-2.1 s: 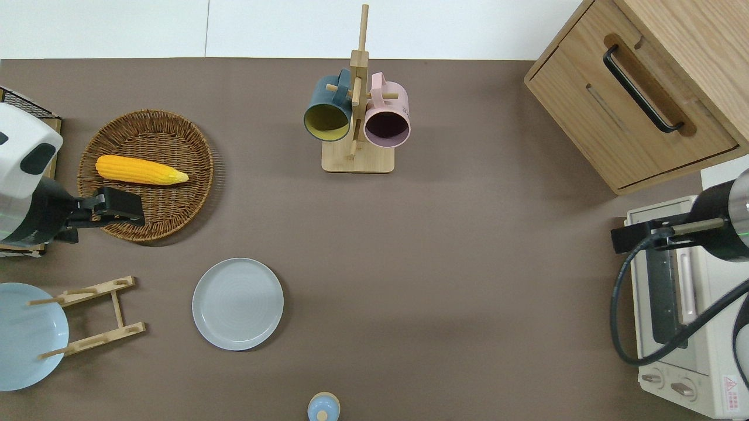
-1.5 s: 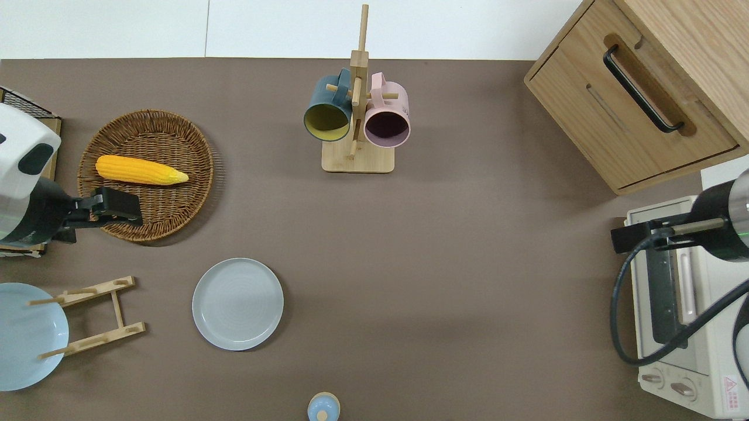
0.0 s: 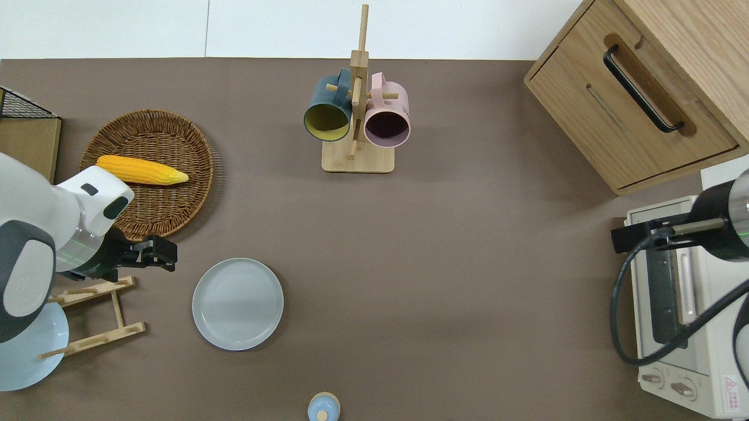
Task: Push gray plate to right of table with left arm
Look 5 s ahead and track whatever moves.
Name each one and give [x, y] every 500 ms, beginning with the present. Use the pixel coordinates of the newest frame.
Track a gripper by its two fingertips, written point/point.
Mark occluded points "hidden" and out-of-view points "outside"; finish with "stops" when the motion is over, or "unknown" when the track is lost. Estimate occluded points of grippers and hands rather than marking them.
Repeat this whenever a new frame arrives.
gray plate: [238, 304] [238, 304] [238, 304] [238, 304] [238, 304] [238, 304] [238, 304] [245, 302] [265, 301] [299, 305] [336, 307]
robot's left gripper: [171, 266]/[119, 277] [182, 289]/[136, 296] [191, 309]/[148, 317] [204, 314]/[163, 321] [203, 314]/[171, 320] [198, 313]/[186, 316] [200, 311]/[194, 313] [198, 312]/[197, 312] [223, 313]/[221, 313] [258, 318]/[257, 318] [298, 323]/[297, 323]

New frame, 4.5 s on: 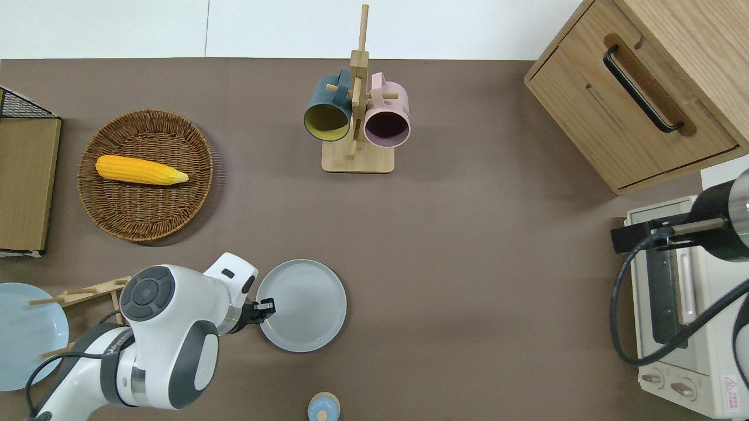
gray plate: [301, 305] [339, 307] [377, 310] [409, 310] [428, 308] [437, 306] stops
robot's left gripper: [261, 318]/[260, 319] [300, 323]/[299, 323] [335, 326]/[334, 326] [374, 327]/[373, 327] [389, 326]/[388, 326] [398, 325]/[397, 325] [409, 322]/[395, 329] [417, 323]/[380, 341] [368, 307]/[326, 325] [287, 278]/[243, 296] [239, 264]/[189, 279]

